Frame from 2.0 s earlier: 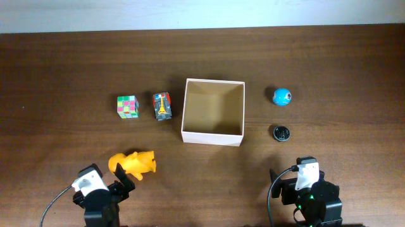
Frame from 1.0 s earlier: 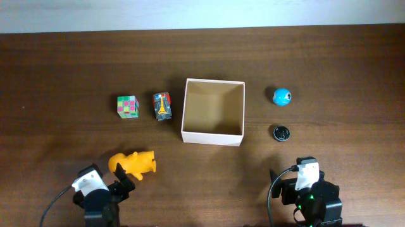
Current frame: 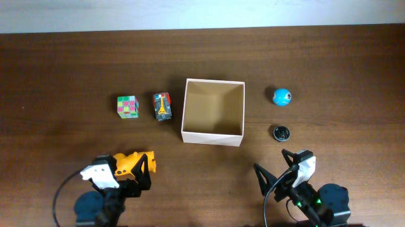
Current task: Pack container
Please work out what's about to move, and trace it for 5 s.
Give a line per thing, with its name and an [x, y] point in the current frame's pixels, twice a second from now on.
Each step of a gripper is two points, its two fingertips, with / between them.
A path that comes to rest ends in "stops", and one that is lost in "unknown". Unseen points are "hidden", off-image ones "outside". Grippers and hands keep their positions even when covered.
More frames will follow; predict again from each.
red and grey toy truck: [162, 106] [162, 106] [162, 106] [162, 106] [162, 106] [160, 98] [185, 90] [224, 105] [230, 106] [233, 107] [233, 107]
robot's left gripper: [116, 160]/[144, 156] [107, 133]/[141, 131] [135, 114]/[165, 113] [145, 107]/[173, 101] [151, 111]/[173, 106] [152, 101]/[167, 98] [182, 82]/[196, 82] [217, 109]/[230, 112] [217, 103]/[244, 106] [200, 91]/[232, 94] [113, 83]/[147, 78]
robot's right gripper: [256, 164]/[281, 152] [268, 148]/[298, 144] [272, 111]/[303, 116] [293, 113]/[321, 127] [293, 114]/[321, 128] [293, 114]/[321, 129] [296, 116]/[324, 130] [296, 120]/[325, 134] [296, 120]/[325, 135] stops

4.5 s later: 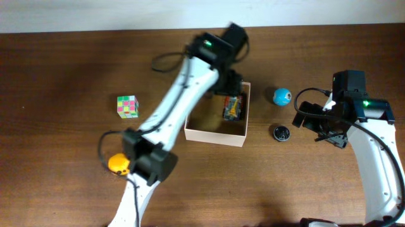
multicolored puzzle cube: [128, 107] [128, 107] [128, 107] [130, 102] [132, 96] hidden hidden [202, 108] [202, 108] hidden hidden
robot's left gripper: [200, 91]/[232, 94] [113, 83]/[147, 78] [112, 113]/[141, 110] [118, 115]/[136, 113] [124, 106]/[140, 104] [183, 86]/[201, 91] [198, 106]/[214, 108] [194, 105]/[213, 108] [203, 98]/[215, 100] [210, 118]/[217, 119] [199, 107]/[207, 108]

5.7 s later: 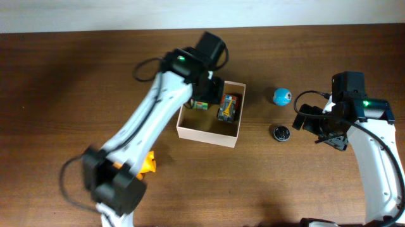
orange toy animal: [132, 164] [132, 164] [132, 164] [132, 164] [134, 163] [139, 154] [183, 111] [199, 113] [201, 121] stops
robot's left gripper: [193, 94]/[216, 98] [121, 106]/[154, 105] [106, 131]/[139, 128] [132, 154]/[158, 154] [140, 163]/[149, 162] [146, 150]/[146, 150] [193, 105]/[194, 105] [207, 118]/[208, 118] [198, 115]/[216, 119] [164, 87]/[178, 89] [122, 93]/[137, 93]
robot's right gripper: [296, 124]/[325, 139] [296, 124]/[325, 139] [296, 126]/[325, 140] [296, 127]/[325, 142] [296, 127]/[325, 142] [296, 128]/[325, 142] [296, 128]/[325, 143] [296, 128]/[325, 143] [296, 128]/[325, 143] [286, 116]/[292, 118] [254, 97]/[254, 97]

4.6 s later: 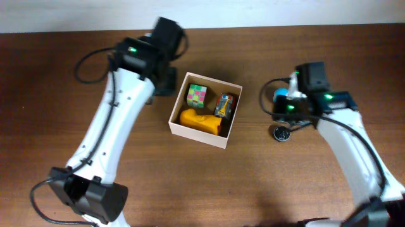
red and grey toy truck: [224, 106] [222, 105] [218, 104] [225, 106] [231, 108] [228, 107] [216, 102] [211, 100] stops
multicolored puzzle cube: [196, 96] [194, 96] [189, 97] [197, 95] [204, 93] [201, 94] [186, 99] [180, 100] stops
open white cardboard box: [206, 110] [204, 110] [200, 111] [206, 110] [211, 110] [209, 110] [199, 110] [196, 110] stops
robot's left gripper: [149, 87]/[163, 88] [120, 94]/[135, 93] [118, 96]/[133, 95] [115, 93]/[135, 92] [34, 96]/[78, 79] [1, 114]/[47, 89] stops
robot's right gripper: [276, 112]/[280, 113] [249, 95]/[249, 95] [229, 79]/[229, 79] [264, 83]/[271, 85] [279, 81]/[280, 81] [250, 96]/[250, 96] [227, 86]/[227, 86] [250, 82]/[260, 82] [273, 87]/[291, 88] [276, 96]/[289, 97] [279, 101]/[286, 102]

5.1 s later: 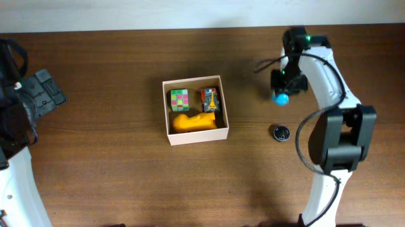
blue ball: [281, 96] [249, 98] [218, 99] [197, 102] [195, 105] [194, 107] [194, 107] [194, 107] [194, 107] [194, 107] hidden
robot's right gripper: [277, 94]/[283, 94] [222, 76]/[228, 74] [200, 101]/[207, 98] [189, 97]/[204, 90] [204, 83]/[221, 77] [284, 81]/[307, 83] [273, 121]/[292, 125] [272, 135]/[286, 138] [271, 114]/[284, 116] [210, 101]/[224, 96] [181, 122]/[200, 112]

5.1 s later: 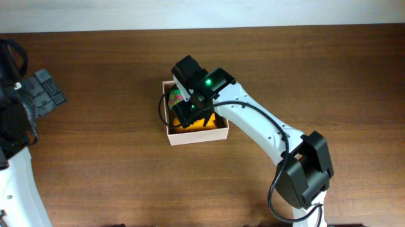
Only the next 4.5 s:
robot's left gripper: [1, 114]/[46, 89] [1, 114]/[46, 89] [1, 114]/[46, 89] [1, 114]/[46, 89] [1, 114]/[46, 89] [1, 114]/[46, 90] [0, 114]/[46, 90] [0, 114]/[46, 90] outside/[46, 90] [7, 135]/[49, 107]
robot's right gripper: [180, 121]/[199, 110] [180, 95]/[214, 75] [254, 55]/[296, 50] [346, 51]/[402, 56] [318, 103]/[359, 109] [304, 142]/[339, 148] [292, 151]/[324, 155] [289, 156]/[321, 159] stops

